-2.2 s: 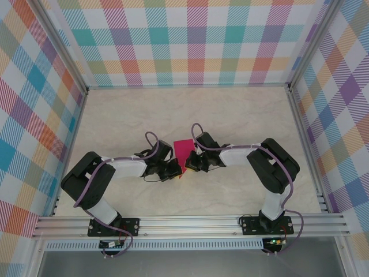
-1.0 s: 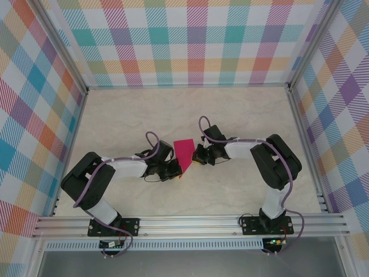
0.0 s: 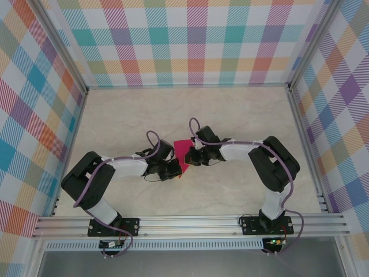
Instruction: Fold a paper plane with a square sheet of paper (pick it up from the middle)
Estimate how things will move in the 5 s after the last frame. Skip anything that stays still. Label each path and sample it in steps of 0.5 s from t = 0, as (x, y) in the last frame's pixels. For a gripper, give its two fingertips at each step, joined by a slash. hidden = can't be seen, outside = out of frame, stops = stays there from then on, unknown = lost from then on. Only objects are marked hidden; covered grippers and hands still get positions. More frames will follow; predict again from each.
red folded paper: (184, 155) (184, 155) (184, 155) (184, 155) (184, 155) (184, 155) (184, 155) (186, 152) (190, 147) (194, 151) (193, 154)
robot's left gripper: (181, 174)/(181, 174) (181, 174)/(181, 174) (177, 173)/(179, 172) (179, 162)/(180, 162) (178, 162)/(178, 162) (178, 162)/(178, 162) (178, 162)/(178, 162) (177, 163)/(178, 163) (167, 155)/(180, 151) (163, 155)/(177, 153) (171, 159)/(182, 161)
robot's right gripper: (185, 162)/(185, 162) (194, 156)/(194, 156) (196, 149)/(199, 150) (193, 156)/(199, 159) (192, 155)/(197, 158) (191, 155)/(196, 158) (189, 155)/(194, 158) (190, 157)/(190, 157) (195, 147)/(195, 147) (194, 145)/(194, 145) (191, 150)/(191, 150)

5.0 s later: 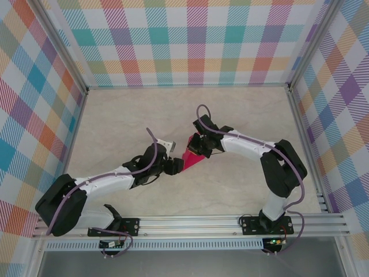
red folded paper: (193, 154) (191, 156) (189, 157) (188, 158) (189, 157) (189, 156) (190, 156) (190, 156) (191, 159) (193, 161) (194, 161)
robot's left gripper: (171, 159)/(182, 162) (179, 160)/(185, 164) (181, 161)/(183, 162) (181, 164)/(183, 164) (182, 164)/(183, 165) (181, 166)/(184, 167) (181, 168)/(185, 168) (184, 168)/(187, 168) (185, 167)/(186, 168) (186, 169)/(187, 169) (189, 170)/(190, 170)
robot's right gripper: (191, 150)/(191, 150) (189, 154)/(189, 154) (186, 153)/(188, 154) (186, 147)/(196, 154) (194, 154)/(202, 158) (192, 157)/(194, 158) (191, 158)/(194, 160) (191, 159)/(194, 160) (193, 165)/(195, 167) (190, 161)/(196, 164) (190, 160)/(196, 163)

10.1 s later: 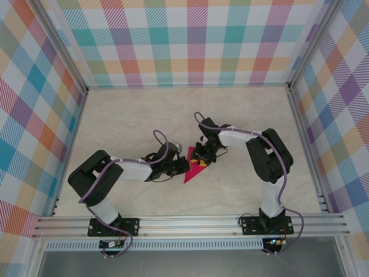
robot's right gripper: (193, 164)/(199, 166) (193, 164)/(199, 167) (193, 164)/(199, 167) (193, 162)/(198, 163) (193, 160)/(196, 161) (193, 157)/(195, 157) (193, 163)/(193, 163) (192, 163)/(193, 163) (196, 159)/(197, 159) (191, 157)/(193, 157) (195, 156)/(196, 156)

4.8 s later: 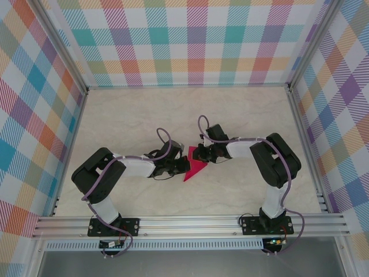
robot's left gripper: (189, 167)/(189, 167) (189, 168)/(189, 168) (189, 168)/(189, 168) (189, 168)/(189, 168) (189, 168)/(189, 168) (189, 168)/(189, 168) (187, 168)/(187, 168) (190, 165)/(192, 164) (191, 173)/(192, 173) stops
robot's right gripper: (193, 158)/(194, 158) (200, 150)/(201, 150) (202, 143)/(203, 143) (197, 154)/(198, 155) (204, 144)/(205, 144) (195, 156)/(196, 157) (195, 161)/(196, 161) stops

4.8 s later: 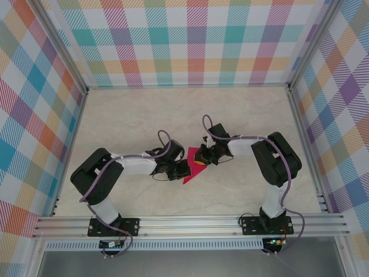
robot's left gripper: (189, 175)/(190, 175) (189, 175)/(190, 175) (188, 178)/(189, 178) (188, 179)/(189, 179) (187, 180)/(188, 180) (185, 184)/(185, 184) (185, 175)/(186, 174) (186, 177)/(186, 177) (186, 177)/(186, 177) (186, 177)/(186, 177) (189, 176)/(189, 176)
robot's right gripper: (195, 161)/(196, 162) (195, 161)/(196, 162) (195, 162)/(195, 162) (195, 162)/(195, 162) (194, 162)/(195, 162) (194, 162)/(195, 162) (194, 162)/(195, 162) (194, 161)/(195, 162) (188, 167)/(189, 168) stops

